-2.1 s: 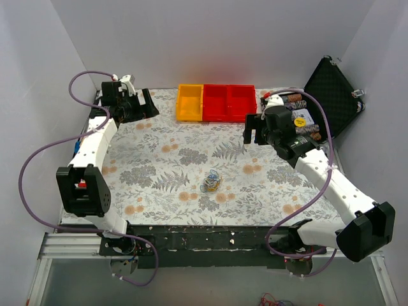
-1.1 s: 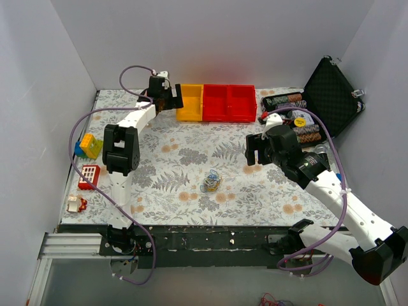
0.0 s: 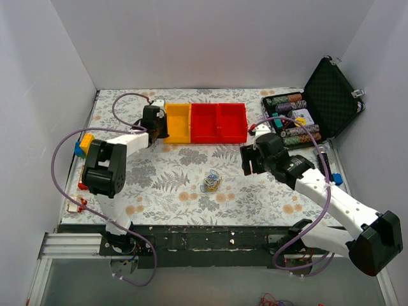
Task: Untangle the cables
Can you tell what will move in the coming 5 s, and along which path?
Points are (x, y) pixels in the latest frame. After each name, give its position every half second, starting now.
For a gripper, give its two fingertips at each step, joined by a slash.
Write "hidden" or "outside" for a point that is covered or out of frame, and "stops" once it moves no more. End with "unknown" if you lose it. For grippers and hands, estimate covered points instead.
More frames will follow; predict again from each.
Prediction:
yellow and red three-bin tray: (205, 123) (200, 142) (200, 147) stops
thin blue cable: (211, 181) (211, 181) (211, 182) (207, 184) (197, 188) (197, 187) (199, 187) (203, 187) (208, 185) (207, 183) (206, 177)
thin blue cable: (211, 180) (211, 181) (211, 182) (207, 184) (197, 188) (197, 188) (199, 188) (203, 188) (208, 185) (207, 185) (206, 179)
thin yellow cable: (212, 184) (212, 184) (211, 184) (208, 186) (198, 192) (198, 191) (200, 190) (203, 188) (209, 186) (207, 185) (207, 179)
robot's left gripper: (164, 132)/(167, 132) (156, 155)/(161, 155) (150, 159)/(171, 158) (160, 146)/(179, 148) (183, 171)/(195, 182) (198, 178)/(208, 190) (204, 178)/(210, 185) (209, 180)/(209, 181) (209, 175)/(210, 176) (210, 172)/(211, 173) (213, 169)/(213, 170)
robot's right gripper: (243, 166)/(258, 161) (228, 182)/(243, 176) (215, 183)/(229, 177) (203, 192)/(209, 188) (208, 199)/(214, 194) (223, 196)/(229, 193) (227, 195)/(229, 193) (225, 194)/(229, 192) (210, 183)/(220, 175) (204, 175)/(213, 168) (206, 168)/(213, 163)

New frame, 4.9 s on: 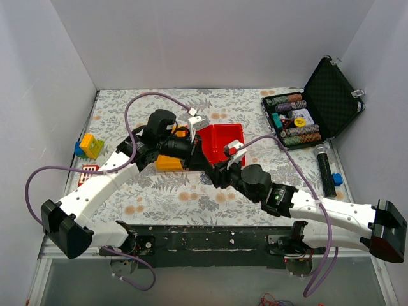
thin blue cable: (207, 178) (206, 177) (209, 170) (201, 114) (177, 130) (168, 136) (171, 148) (169, 140) (169, 152) (169, 154) (170, 150)
thin blue cable: (207, 179) (206, 180) (210, 190) hidden hidden hidden hidden hidden hidden hidden hidden
thin yellow cable: (207, 180) (207, 180) (211, 192) (223, 208) (225, 209) (228, 209) (229, 210) (229, 210) (229, 210) (228, 209) (226, 206)
robot's left gripper: (213, 169)/(213, 170) (215, 156)/(216, 157) (215, 136)/(215, 136) (196, 86)/(197, 87) (170, 82)/(171, 83) (162, 100)/(163, 100) (168, 111)/(170, 111) (167, 105)/(168, 106) (171, 125)/(172, 126) (172, 143)/(172, 143) (164, 134)/(184, 142)
robot's right gripper: (206, 169)/(213, 164) (201, 170)/(206, 167) (205, 187)/(210, 184) (217, 206)/(223, 202) (218, 206)/(224, 203) (221, 206)/(227, 203) (222, 206)/(228, 203) (222, 206)/(228, 203) (222, 206)/(228, 203) (221, 205)/(227, 202) (220, 202)/(225, 199)

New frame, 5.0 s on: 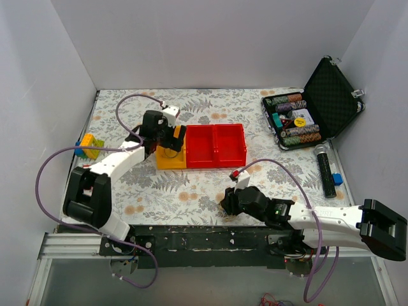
thin blue cable: hidden (226, 205) (226, 206) hidden (231, 196) (232, 196) (233, 196) (233, 196) (233, 196) (230, 195) (226, 194)
thin yellow cable: (226, 207) (224, 203) (224, 203) hidden (231, 196) (231, 196) (232, 196) (232, 196) (232, 196) (231, 196) (227, 196)
robot's left gripper: (164, 135)/(183, 143) (183, 151)/(198, 162) (205, 186)/(213, 197) (206, 190)/(213, 202) (211, 189)/(219, 199) (221, 185)/(226, 191) (221, 187)/(227, 193) (229, 189)/(233, 193) (231, 191)/(232, 191) (230, 189)/(231, 190) (227, 188)/(227, 188)
robot's right gripper: (220, 202)/(225, 199) (220, 198)/(225, 195) (219, 198)/(224, 195) (210, 190)/(219, 184) (230, 191)/(240, 187) (238, 190)/(247, 188) (237, 185)/(243, 184) (239, 186)/(244, 184) (239, 187)/(244, 186) (238, 186)/(244, 185) (230, 182)/(241, 177)

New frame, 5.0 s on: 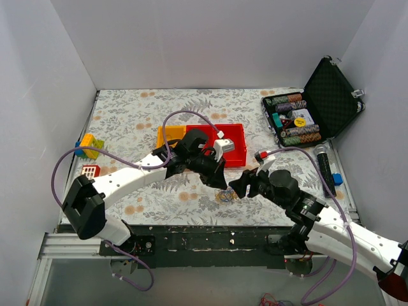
thin blue cable: (226, 194) (220, 190) (220, 193) (220, 195) (218, 195) (211, 191) (214, 191) (212, 193) (211, 190) (207, 189) (207, 192)
thin yellow cable: (226, 196) (217, 191) (222, 194) (224, 197) (221, 199) (215, 194) (218, 197) (215, 196) (212, 189) (209, 189) (209, 197)
robot's left gripper: (227, 188)/(227, 188) (221, 182)/(222, 182) (221, 183)/(222, 183) (216, 179)/(222, 189) (216, 185)/(221, 197) (214, 177)/(220, 188) (212, 174)/(219, 184) (211, 167)/(215, 178) (208, 176)/(211, 188) (209, 178)/(212, 190) (212, 179)/(213, 180)
robot's right gripper: (229, 182)/(241, 177) (227, 186)/(235, 178) (221, 184)/(224, 181) (224, 182)/(224, 182) (220, 180)/(220, 180) (214, 174)/(214, 174) (213, 170)/(213, 170) (211, 176)/(211, 176) (210, 178)/(210, 178) (207, 176)/(207, 176) (205, 176)/(205, 176)

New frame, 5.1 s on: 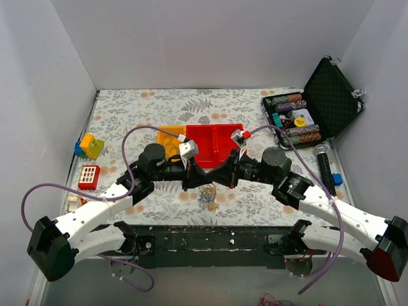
thin blue cable: (207, 193) (207, 187) (205, 185) (204, 183) (200, 160) (196, 131) (201, 134) (177, 137) (174, 135) (172, 133) (170, 133)
thin yellow cable: (210, 198) (210, 194) (210, 192) (210, 190) (211, 198) (215, 210) stops
robot's left gripper: (212, 180)/(213, 181) (212, 175)/(212, 176) (212, 170)/(213, 171) (212, 166)/(212, 167) (210, 141)/(210, 142) (198, 103)/(198, 104) (186, 110)/(187, 111) (169, 108)/(170, 108) (166, 111)/(167, 112) (164, 99)/(165, 99) (165, 111)/(166, 111)
robot's right gripper: (205, 175)/(205, 175) (216, 175)/(225, 162) (209, 177)/(218, 165) (201, 175)/(207, 168) (206, 190)/(212, 185) (211, 204)/(217, 200) (214, 205)/(220, 201) stops

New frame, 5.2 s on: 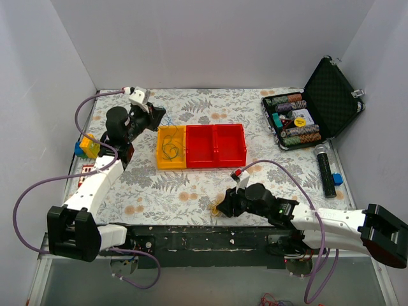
thin blue cable: (170, 133) (170, 140) (171, 146) (171, 149) (171, 151) (171, 149) stops
robot's left gripper: (164, 109)/(165, 110) (163, 116)/(164, 116) (169, 124)/(170, 125) (175, 134)/(177, 136) (169, 127)/(183, 137) (182, 133)/(195, 148) (202, 186)/(206, 199) (209, 184)/(213, 200) (205, 190)/(208, 209) (205, 190)/(205, 202) (208, 201)/(207, 202)
robot's right gripper: (216, 206)/(222, 203) (217, 207)/(222, 203) (217, 207)/(222, 203) (217, 207)/(222, 203) (218, 206)/(223, 203) (219, 204)/(224, 201) (219, 201)/(222, 199) (209, 188)/(211, 186) (220, 197)/(224, 194) stops

